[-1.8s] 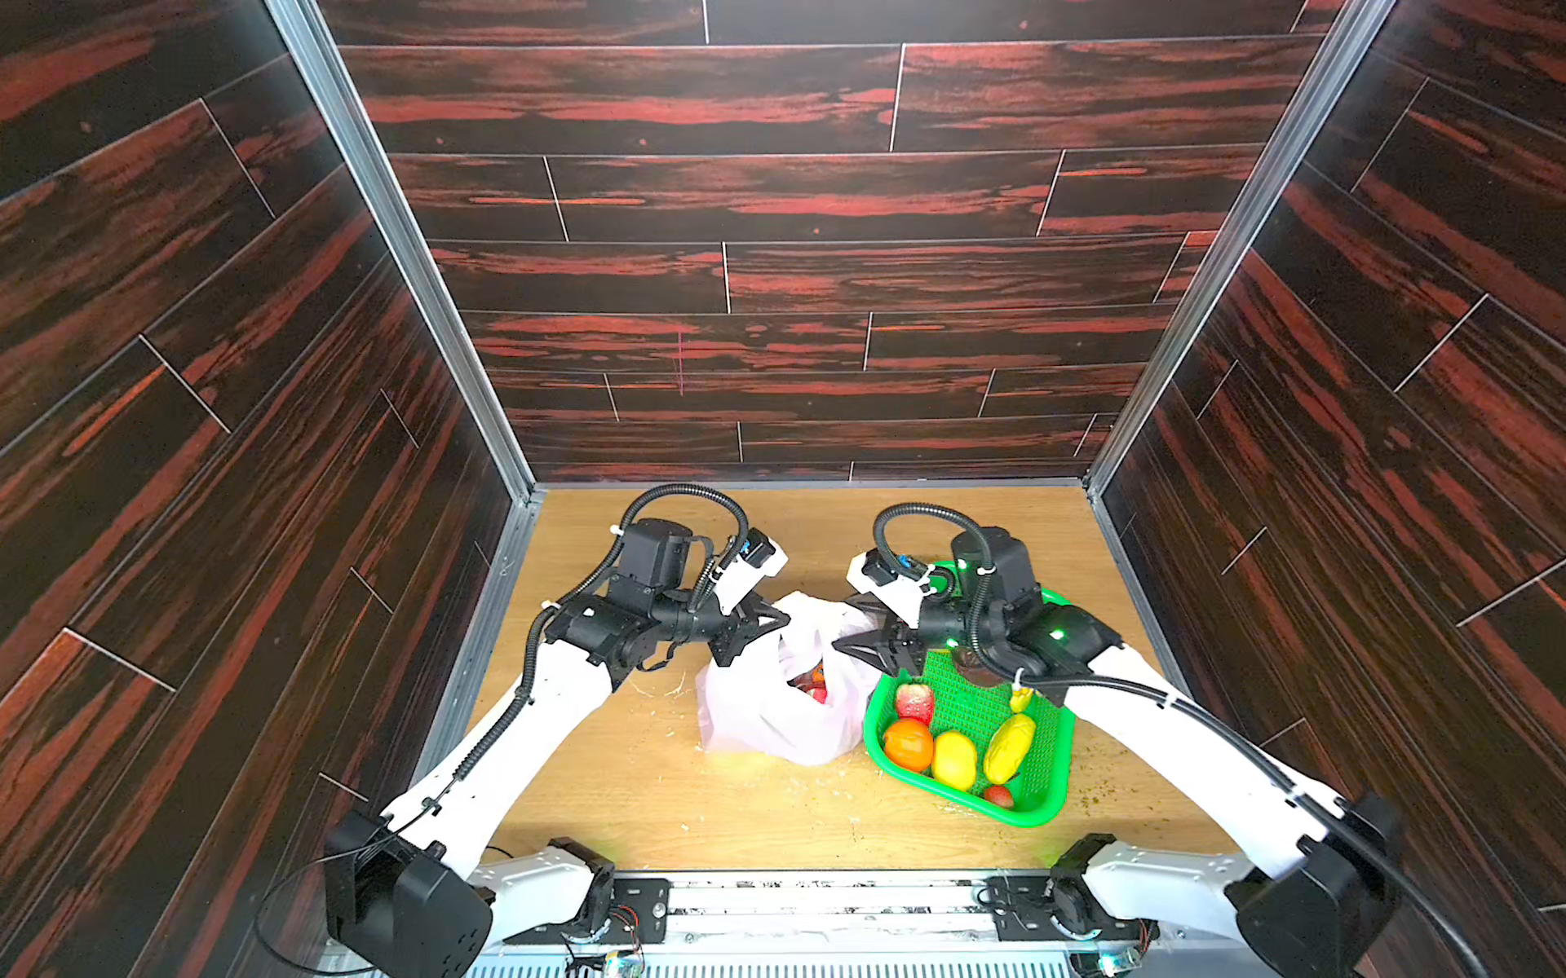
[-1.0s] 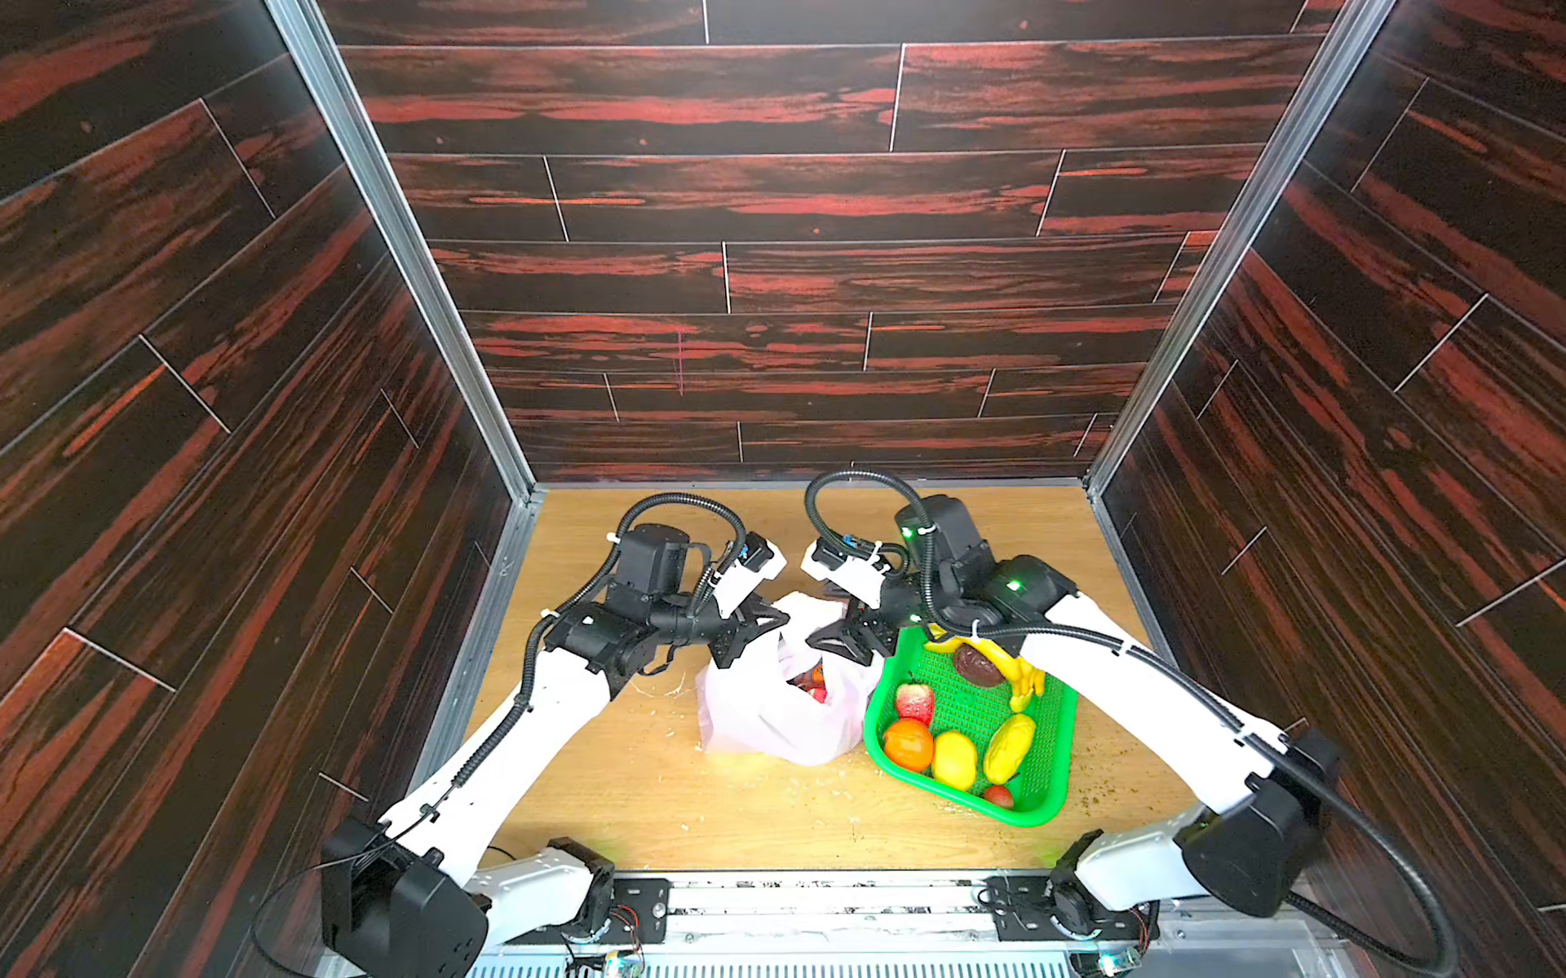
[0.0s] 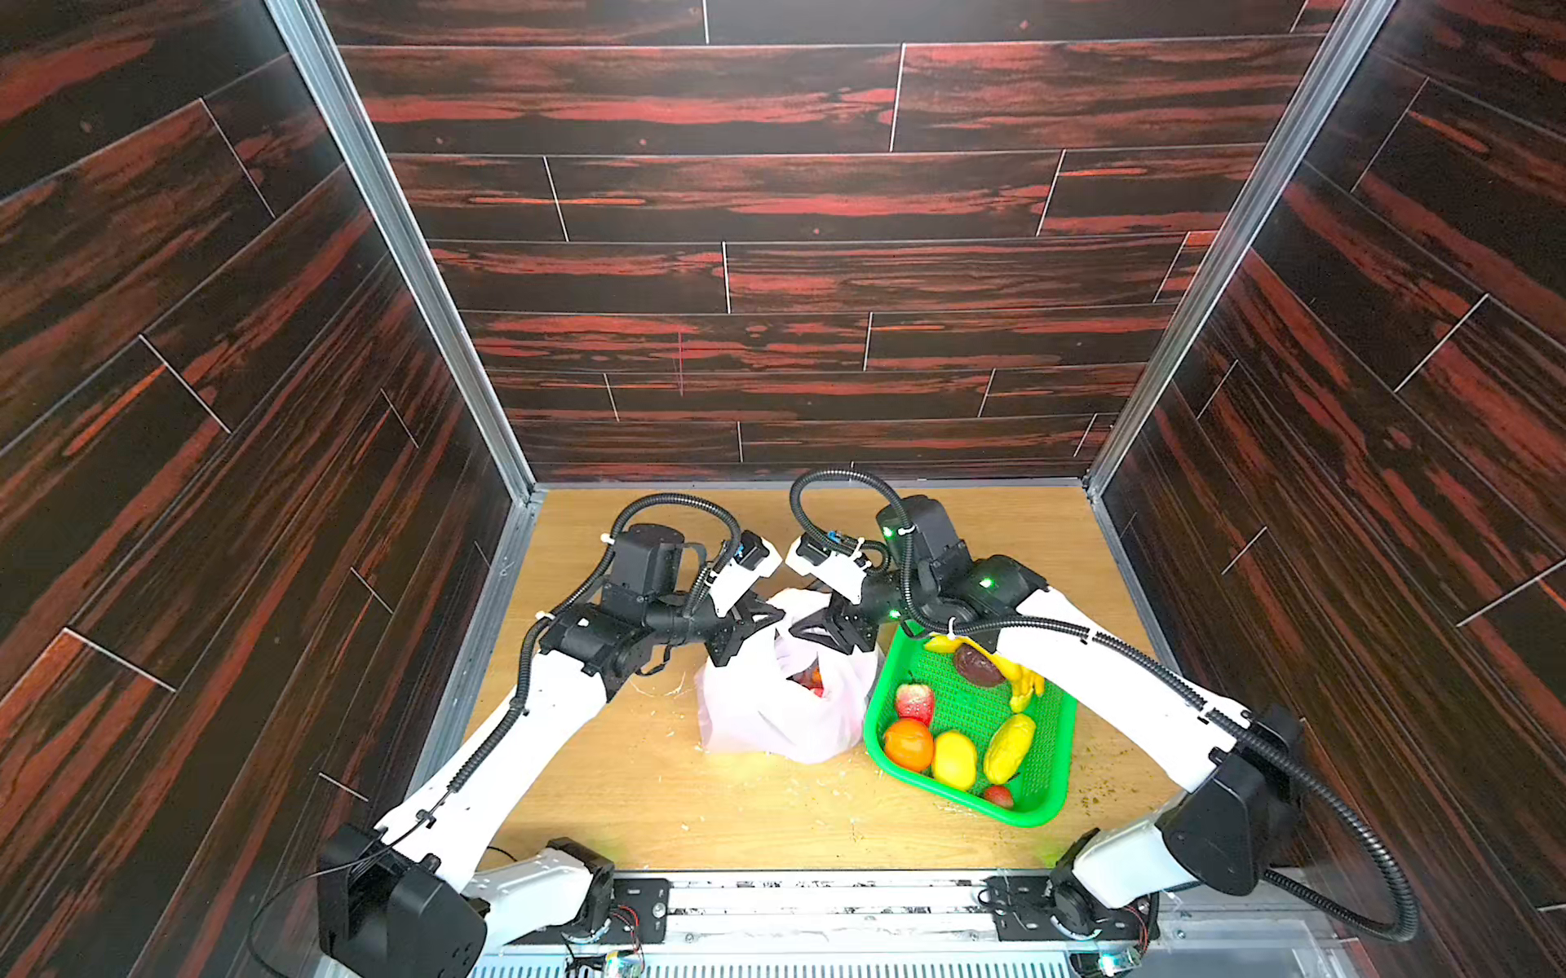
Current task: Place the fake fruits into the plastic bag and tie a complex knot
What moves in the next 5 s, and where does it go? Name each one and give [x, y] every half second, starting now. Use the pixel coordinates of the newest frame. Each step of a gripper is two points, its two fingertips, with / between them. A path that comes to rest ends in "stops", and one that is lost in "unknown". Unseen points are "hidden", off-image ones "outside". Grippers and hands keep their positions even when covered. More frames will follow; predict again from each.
robot's left gripper: [784, 614]/[785, 615] [783, 614]/[784, 615] [780, 614]/[781, 615] [736, 582]/[760, 610] [715, 566]/[740, 582] [767, 587]/[782, 610] [788, 617]/[798, 644] [792, 614]/[801, 642] stops
robot's right gripper: [792, 632]/[802, 598] [791, 636]/[800, 600] [788, 624]/[793, 608] [797, 616]/[797, 615] [804, 600]/[805, 599] [801, 598]/[802, 597] [805, 604]/[805, 602] [799, 610]/[799, 609] [804, 600]/[804, 599] [801, 602]/[802, 601] [798, 612]/[799, 611]

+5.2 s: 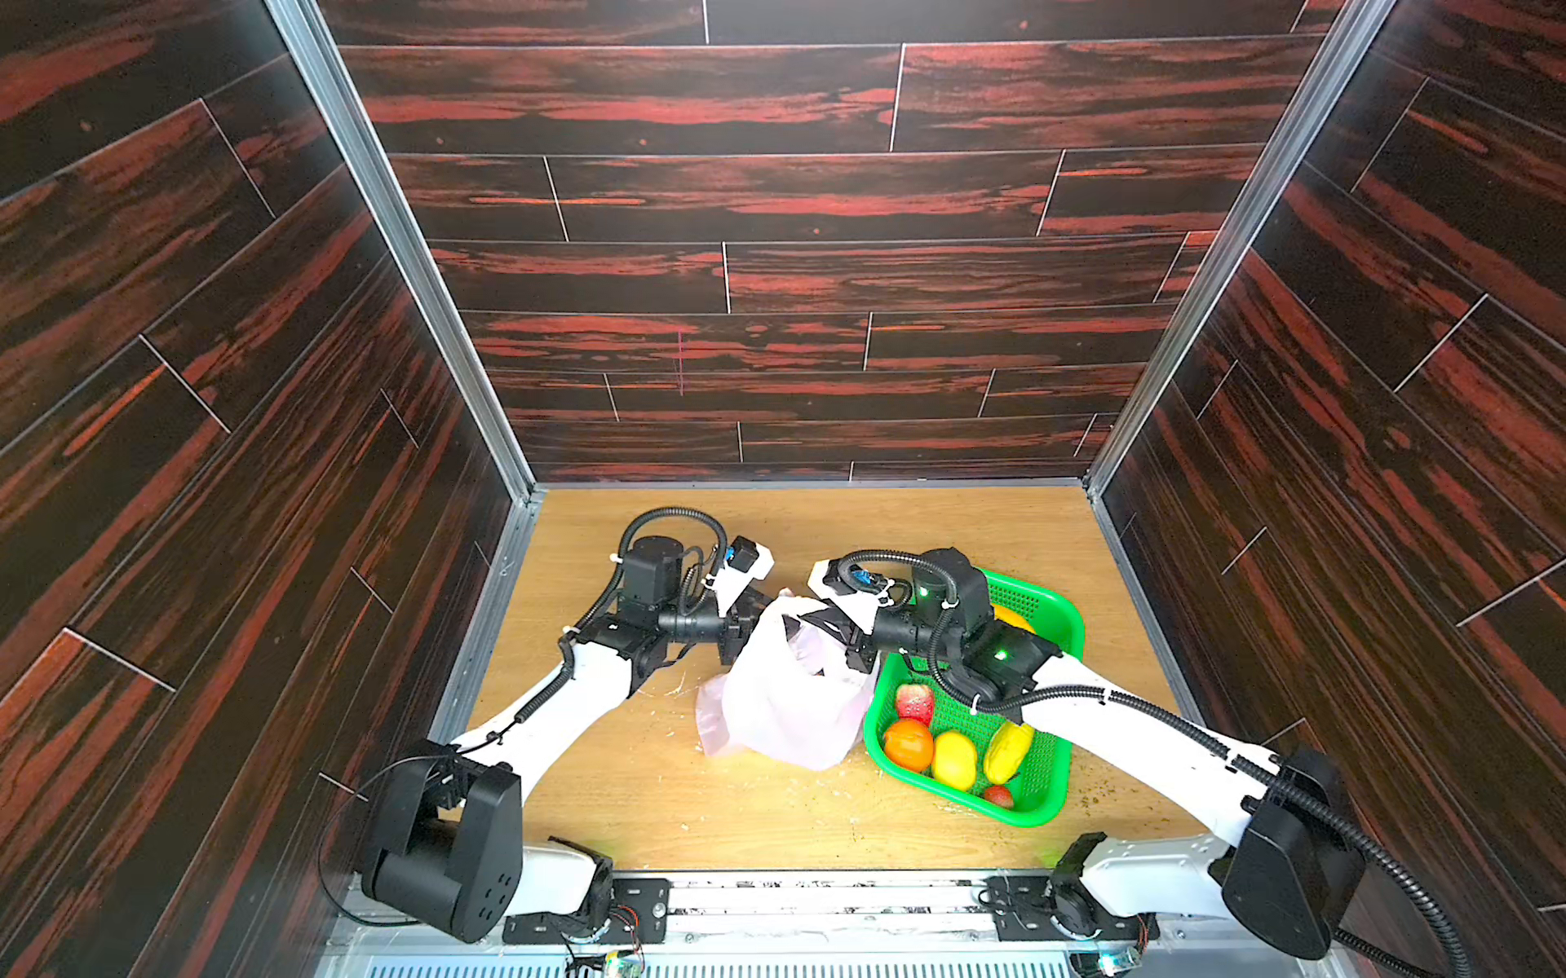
robot's left gripper: [795, 615]/[799, 625] [797, 620]/[797, 621] [797, 621]/[797, 622] [796, 622]/[797, 623] [796, 623]/[796, 624] [796, 624]/[796, 625] [796, 625]/[796, 626] [796, 626]/[796, 627] [792, 623]/[793, 624] [777, 606]/[777, 607] [734, 601]/[735, 602]
robot's right gripper: [798, 613]/[798, 612] [798, 627]/[807, 605] [844, 630]/[869, 580] [860, 694]/[867, 669] [835, 667]/[841, 649] [832, 652]/[841, 635] [831, 643]/[837, 627] [830, 635]/[834, 627] [837, 627]/[837, 626] [856, 640]/[857, 640] [882, 657]/[883, 657]

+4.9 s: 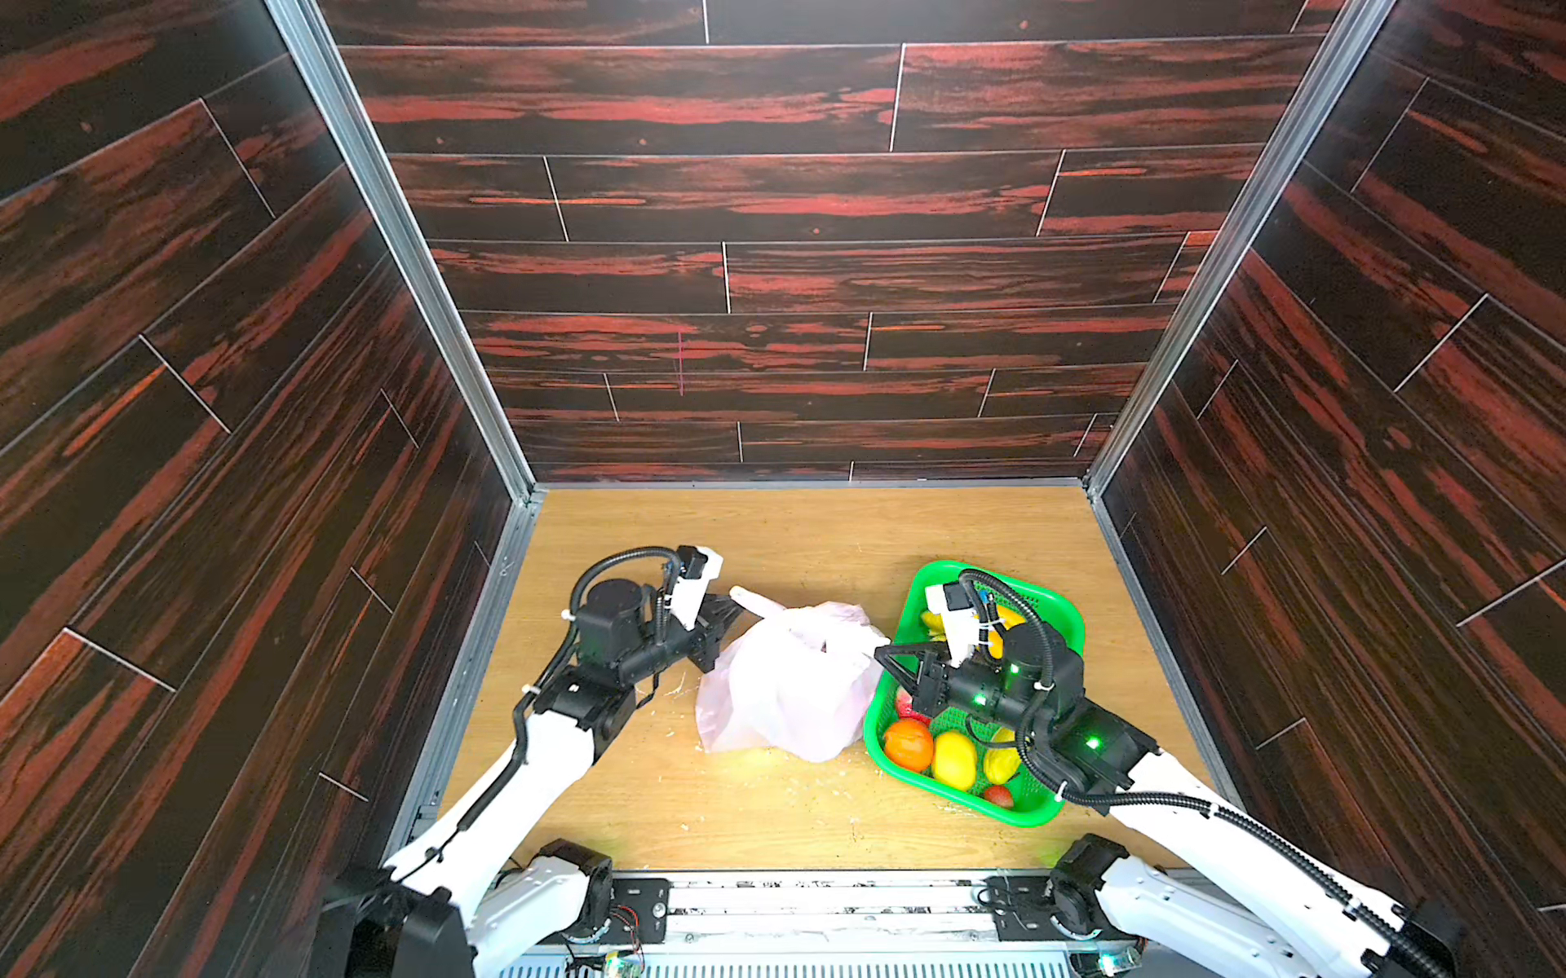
robot's left gripper: [744, 600]/[745, 600] [714, 612]/[714, 613] [684, 642]/[685, 642] [678, 649]/[679, 649] [639, 638]/[671, 633] [532, 629]/[589, 601] [519, 661]/[577, 631] [518, 668]/[576, 640] [521, 667]/[578, 642] [541, 644]/[597, 627] [548, 632]/[605, 617]
robot's right gripper: [876, 652]/[876, 652] [896, 665]/[897, 664] [919, 669]/[920, 669] [918, 675]/[919, 675] [910, 649]/[944, 649] [1019, 599]/[1081, 611] [1054, 638]/[1118, 662] [1040, 622]/[1101, 640] [1027, 594]/[1086, 606] stops

